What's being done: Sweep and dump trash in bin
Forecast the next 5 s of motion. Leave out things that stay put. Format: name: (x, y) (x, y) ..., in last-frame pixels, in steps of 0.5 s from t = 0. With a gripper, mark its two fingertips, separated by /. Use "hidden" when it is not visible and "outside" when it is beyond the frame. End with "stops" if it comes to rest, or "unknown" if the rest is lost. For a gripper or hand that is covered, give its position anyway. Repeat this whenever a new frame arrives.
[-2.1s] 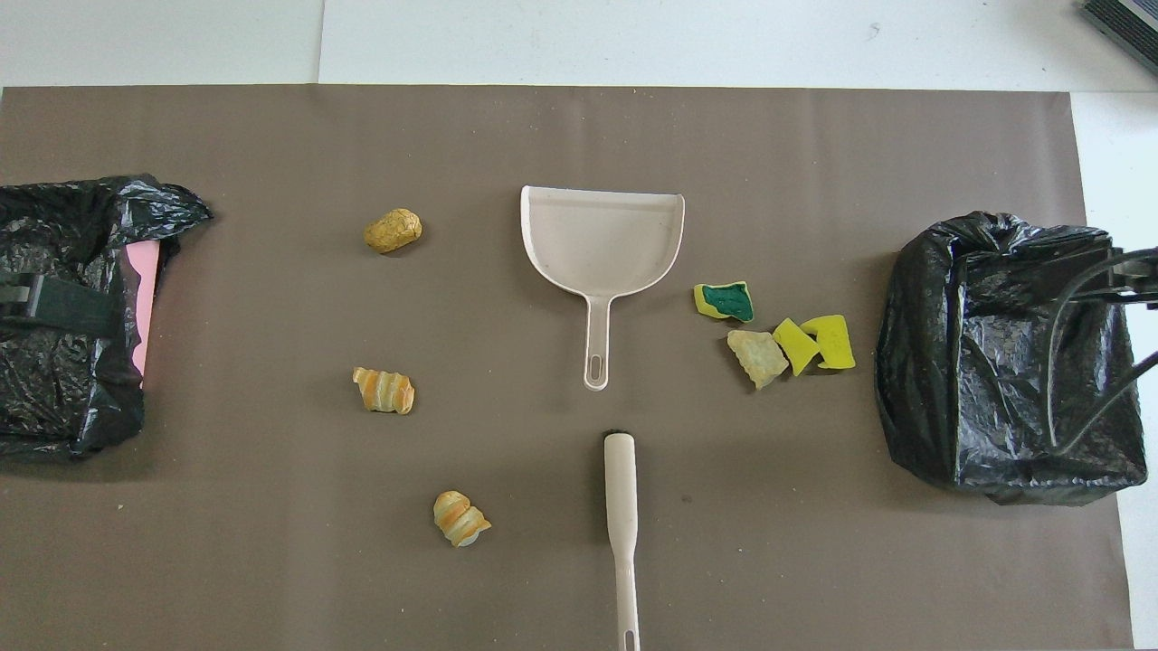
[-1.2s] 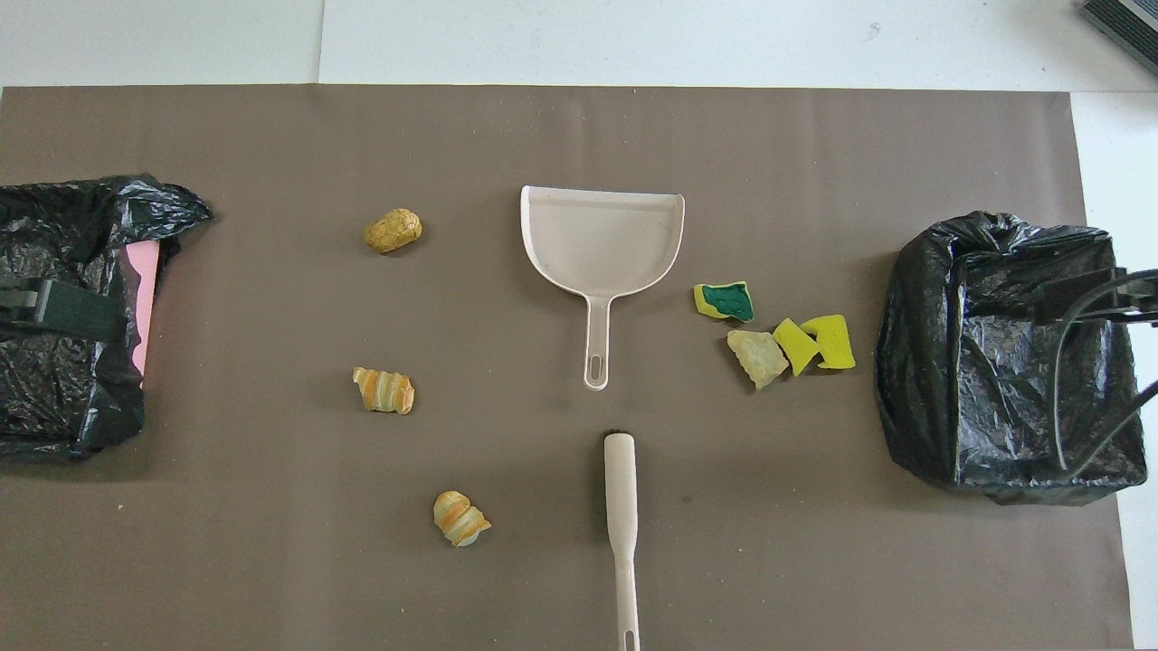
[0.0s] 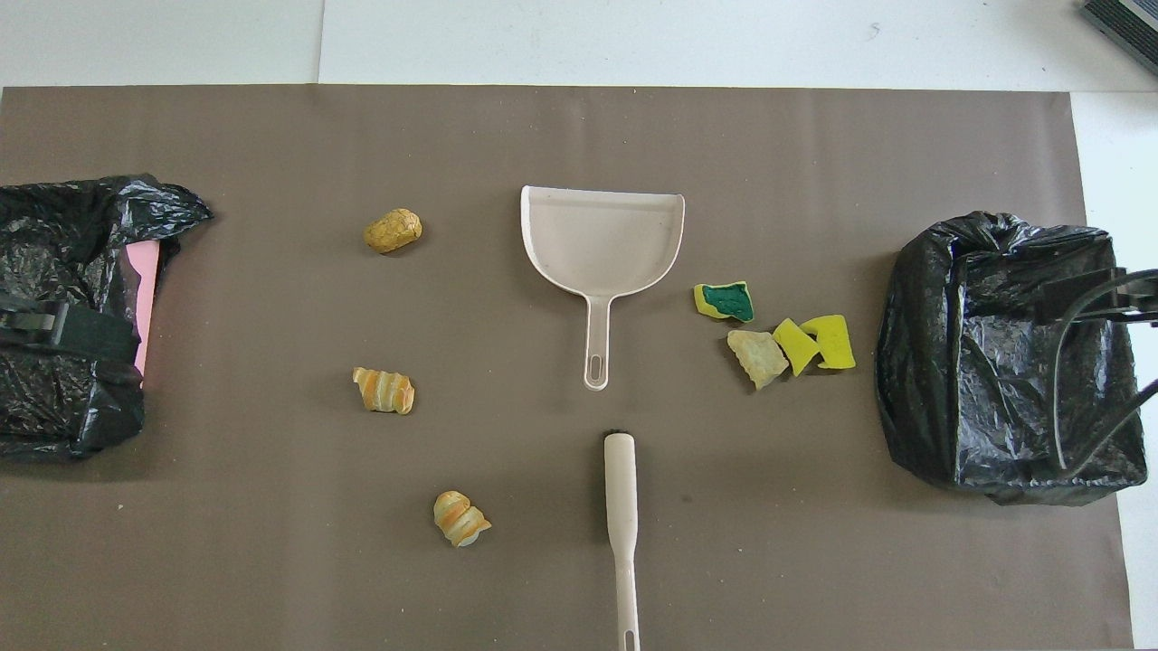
robot's left gripper: (124, 349)/(6, 340) (124, 349)/(6, 340) (163, 359)/(48, 345) (349, 435)/(248, 414) (556, 533)/(471, 515) (651, 595)/(576, 584) (664, 609)/(594, 602) (647, 609)/(615, 608) (638, 611)/(616, 610) (642, 612)/(611, 610) (626, 618)/(607, 617)
robot's right gripper: (1152, 312)/(1044, 311) (1152, 312)/(1045, 311) (1152, 312)/(1045, 311) (1152, 312)/(1045, 311) (1151, 313)/(1043, 312) (1150, 315)/(1043, 314) (1150, 316)/(1042, 314) (1149, 317)/(1042, 315) (1141, 317)/(1033, 319) (1035, 303)/(937, 313) (909, 295)/(820, 302)

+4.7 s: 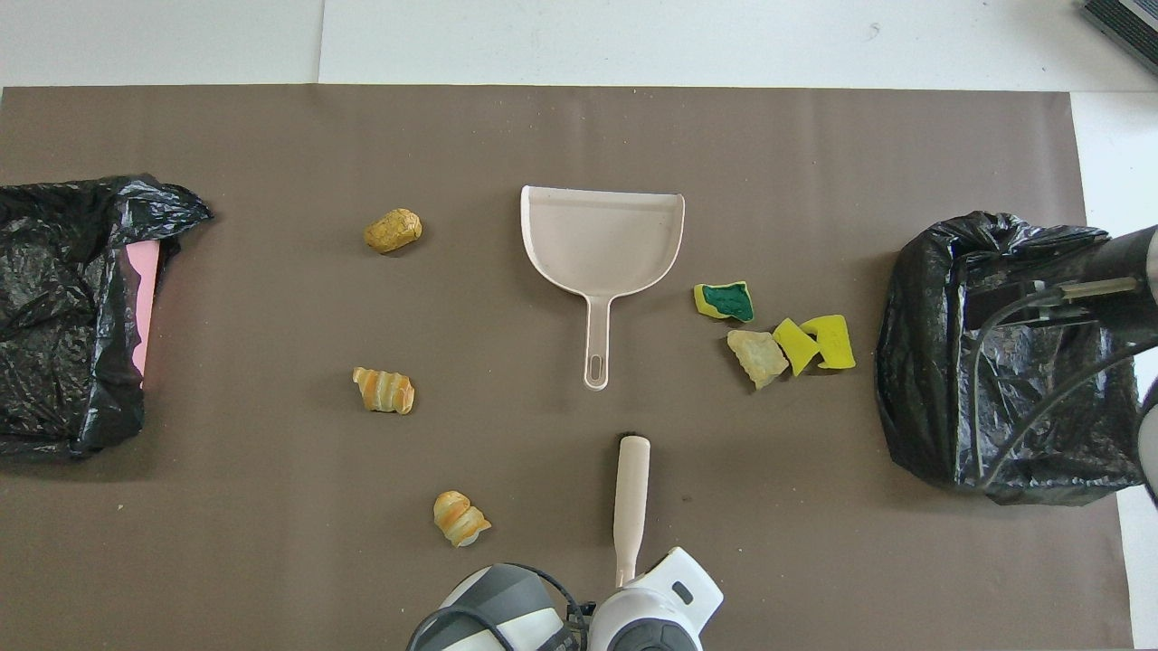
beige dustpan: (603, 250) (603, 250) (603, 250) (603, 250) (603, 250) (603, 250) (601, 253) (610, 256) (623, 285) (636, 318) (627, 352)
beige hand brush: (628, 535) (606, 544) (504, 485) (406, 415) (336, 351) (301, 255) (318, 205) (337, 223) (355, 279) (373, 340) (349, 379)
golden-brown bread nugget: (393, 230) (393, 230) (393, 230) (393, 230) (393, 230) (393, 230) (393, 230) (394, 231) (410, 291) (429, 362) (438, 400)
robot's left gripper: (639, 613)/(610, 612) (614, 620)/(595, 620) (544, 599)/(524, 603) (399, 466)/(378, 469) (315, 378)/(295, 373) (263, 311)/(245, 302) (279, 261)/(262, 250) (282, 270)/(271, 255) (283, 294)/(277, 277) (301, 356)/(298, 338) (290, 401)/(285, 382)
robot's right gripper: (940, 302)/(848, 309) (889, 298)/(804, 302) (827, 313)/(746, 306) (688, 303)/(618, 285) (627, 326)/(561, 316) (642, 334)/(577, 325) (632, 341)/(587, 336) (621, 343)/(599, 341) (658, 325)/(636, 335) (753, 330)/(744, 353) (738, 366)/(736, 390)

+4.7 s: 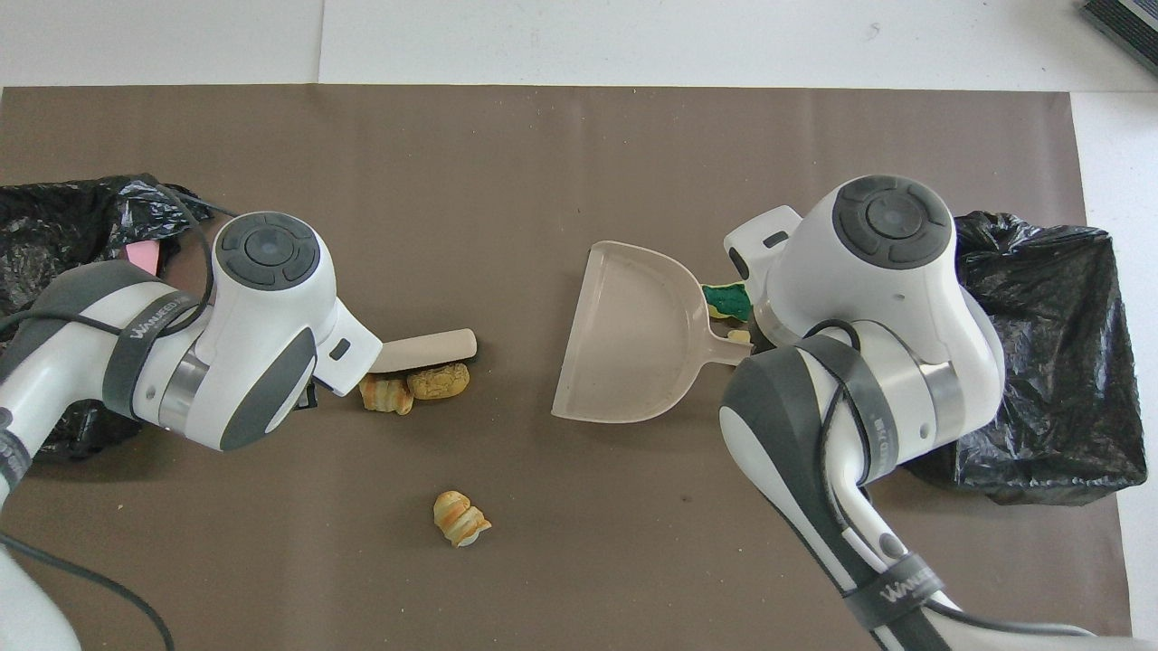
beige dustpan: (639, 335) (622, 360) (604, 385) (596, 387) stops
beige hand brush: (376, 360) (336, 388) (295, 416) (311, 469) (387, 494) (440, 479) (516, 449) (537, 461) (491, 535) (482, 572) (484, 547)
golden-brown bread nugget: (438, 380) (439, 409) (440, 437) (441, 441) (443, 440) (463, 430) (532, 395) (564, 391) stops
striped mini croissant: (384, 391) (384, 392) (384, 394) (384, 394) (386, 393) (407, 378) (436, 350) stops
robot's left gripper: (302, 379)/(299, 361) (269, 419)/(259, 400) (257, 488)/(237, 479) (318, 537)/(296, 540) (422, 552)/(403, 562) (483, 524)/(468, 537) (554, 502)/(537, 511) (572, 520)/(553, 528) (540, 577)/(524, 594) (542, 601)/(532, 622) (561, 569)/(554, 590)
robot's right gripper: (758, 343)/(752, 367) (734, 366)/(733, 390) (712, 373)/(711, 397) (701, 378)/(700, 401) stops

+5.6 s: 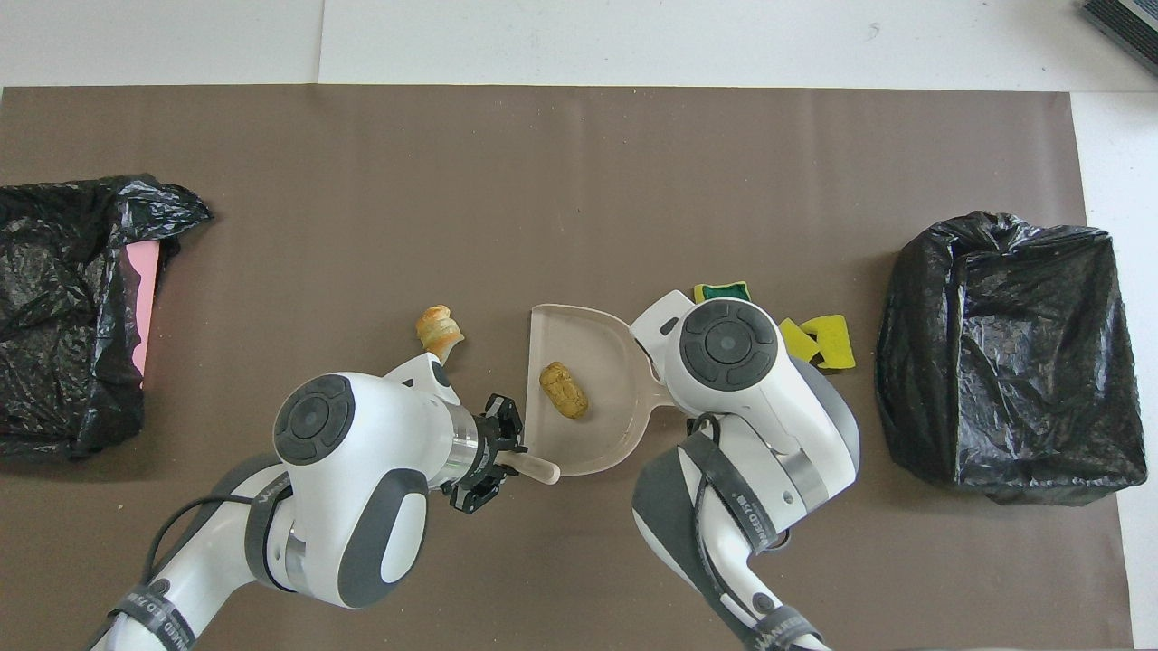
beige dustpan: (592, 391) (592, 391) (590, 389) (588, 387) (588, 387) (588, 387) (588, 387) (588, 387) (588, 387) (613, 377) (666, 355)
beige hand brush: (445, 439) (462, 430) (523, 449) (513, 419) (422, 354) (354, 335) (400, 383) (476, 459) (458, 483) (468, 491) (519, 526)
golden-brown bread nugget: (565, 391) (565, 391) (594, 401) (617, 409) (617, 409) (617, 409) (617, 410) (617, 412) (617, 412) (642, 404) (696, 385)
striped mini croissant: (438, 335) (441, 323) (444, 322) (447, 322) (447, 322) (448, 322) (481, 339) (569, 388) (579, 391) (604, 381) (655, 361)
striped mini croissant: hidden (462, 376) (534, 368) (584, 364) (586, 362) (586, 362) (590, 360) (602, 356) (604, 354) (631, 346) (686, 326)
robot's left gripper: (519, 448)/(513, 467) (521, 480)/(506, 492) (550, 514)/(532, 517) (550, 501)/(530, 500) (411, 418)/(393, 413) (314, 394)/(297, 386) (363, 443)/(349, 432) (445, 521)/(431, 508) (424, 547)/(406, 537) (453, 564)/(433, 560) (547, 629)/(527, 629)
robot's right gripper: (698, 382)/(697, 406) (698, 383)/(697, 406) (696, 385)/(693, 408) (695, 385)/(692, 408) (695, 385)/(692, 408) (695, 386)/(692, 409) (695, 386)/(692, 409) (695, 386)/(692, 409) (695, 386)/(692, 409) (713, 379)/(710, 403) (814, 355)/(809, 380)

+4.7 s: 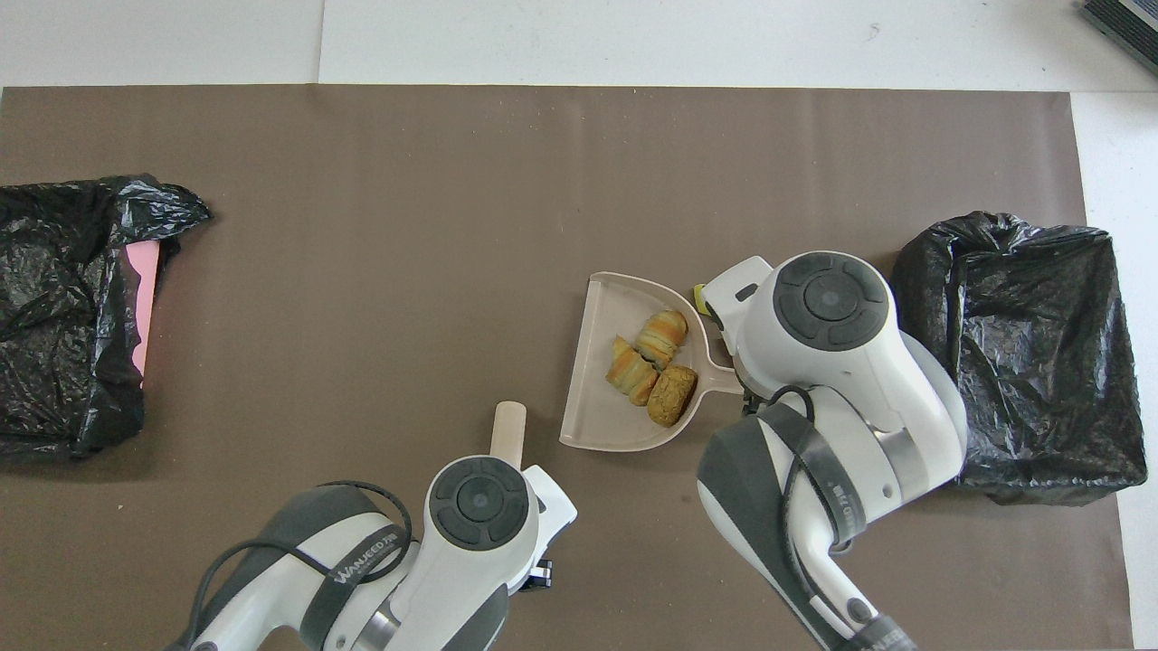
beige dustpan: (642, 365) (686, 345) (925, 311) (1069, 298) (1076, 311) (1086, 320) (1104, 329) (1090, 327) (969, 285) (774, 252) (589, 262)
beige hand brush: (498, 506) (537, 542) (551, 571) stops
golden-brown bread nugget: (671, 394) (716, 378) (948, 349) (1073, 342) (1055, 362) (1035, 381) (1007, 400) (978, 410) (975, 407) hidden (975, 407)
striped mini croissant: (631, 371) (675, 353) (898, 323) (1022, 315) (1010, 333) (998, 348) (992, 359) (993, 358) hidden (993, 358) (993, 358)
striped mini croissant: (660, 336) (707, 317) (934, 286) (1064, 275) (1047, 290) (1018, 292) (997, 283) (1002, 286) hidden hidden (1002, 286)
robot's left gripper: (502, 583)/(482, 582) outside outside outside (578, 597)/(514, 600) (497, 475)/(413, 471) (367, 380)/(272, 370) (299, 355)/(198, 341) (201, 330)/(91, 314) (136, 324)/(23, 306) (115, 322)/(3, 308)
robot's right gripper: (758, 370)/(754, 395) (903, 329)/(896, 355) (1131, 302)/(1121, 329) outside outside outside outside outside (1126, 254)/(1125, 288) (897, 268)/(884, 298) (650, 298)/(630, 317)

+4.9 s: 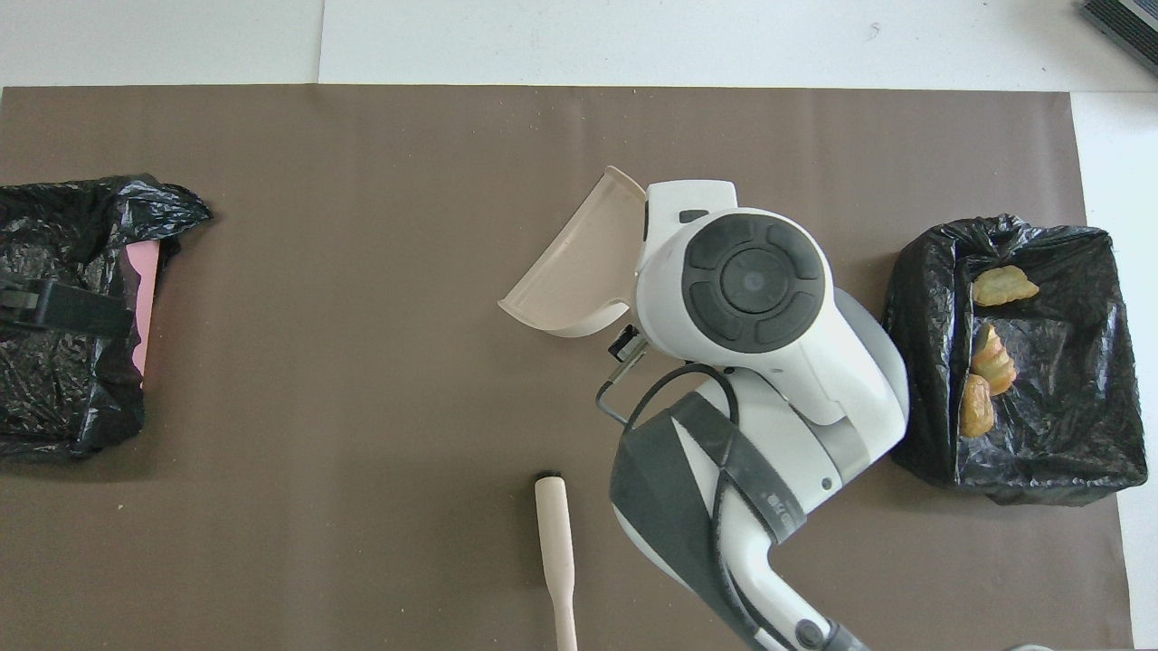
beige dustpan: (593, 268) (550, 219) (534, 215) stops
beige hand brush: (559, 575) (559, 575) (559, 575) (559, 575) (559, 575) (559, 575) (559, 575) (559, 575) (559, 575) (575, 552) (632, 511)
robot's left gripper: (119, 322)/(6, 308) (108, 325)/outside (104, 329)/outside (107, 329)/outside (112, 328)/outside (158, 299)/(47, 287) (356, 297)/(265, 283) (483, 293)/(404, 288) (548, 287)/(478, 288) (573, 290)/(507, 297) (560, 288)/(523, 293)
robot's right gripper: (670, 298)/(651, 318) (593, 265)/(569, 272) (559, 291)/(536, 292) (580, 287)/(523, 290) (604, 373)/(523, 381) (586, 546)/(505, 558) (603, 628)/(529, 642) (613, 633)/(544, 648) (596, 643)/outside (575, 627)/(555, 630) (677, 586)/(657, 591)

